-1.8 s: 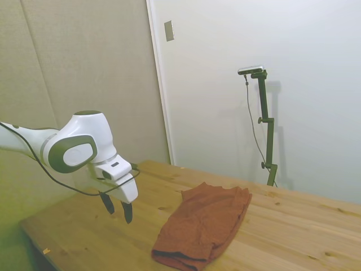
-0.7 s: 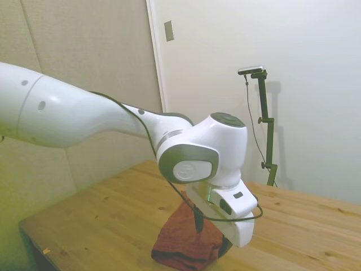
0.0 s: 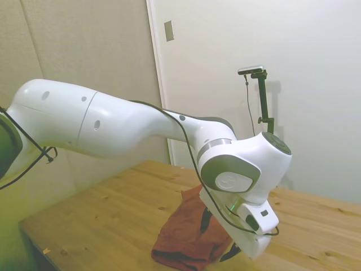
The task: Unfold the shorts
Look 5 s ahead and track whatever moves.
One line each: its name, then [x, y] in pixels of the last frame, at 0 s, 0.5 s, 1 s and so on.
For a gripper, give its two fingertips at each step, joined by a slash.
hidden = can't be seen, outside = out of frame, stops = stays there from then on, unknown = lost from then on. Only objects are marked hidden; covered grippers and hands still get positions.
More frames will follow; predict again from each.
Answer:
rust-red shorts: [202, 226] [202, 226] [201, 226] [201, 226] [200, 226] [199, 227] [197, 227] [190, 223] [185, 221] stops
gripper: [222, 258]/[204, 233] [211, 260]/[194, 234] [211, 258]/[193, 234] [210, 257]/[194, 236] [205, 252]/[198, 241] [202, 245]/[202, 245] [179, 209]/[179, 208] [149, 193]/[149, 193] [130, 203]/[130, 203] [144, 199]/[137, 194] [205, 188]/[194, 177]

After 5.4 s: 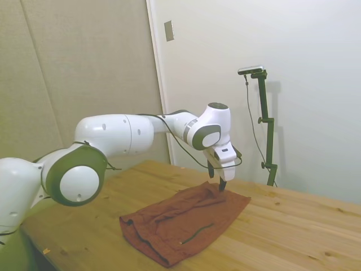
rust-red shorts: [184, 222] [184, 222] [184, 222] [184, 222] [184, 222] [182, 220] [181, 218] [180, 217] [178, 216] stops
gripper: [223, 190]/[215, 178] [217, 191]/[212, 181] [218, 194]/[210, 184] [216, 195]/[210, 189] [211, 194]/[209, 192] [201, 189]/[201, 189] [184, 179]/[184, 179] [177, 174]/[177, 174] [169, 172]/[169, 172] [164, 175]/[164, 175] [164, 176]/[163, 175]

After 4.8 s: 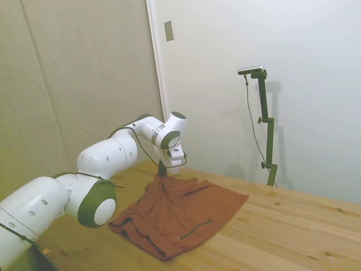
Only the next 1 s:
gripper: [161, 175]/[161, 175] [172, 175]/[170, 171] [185, 174]/[178, 169]

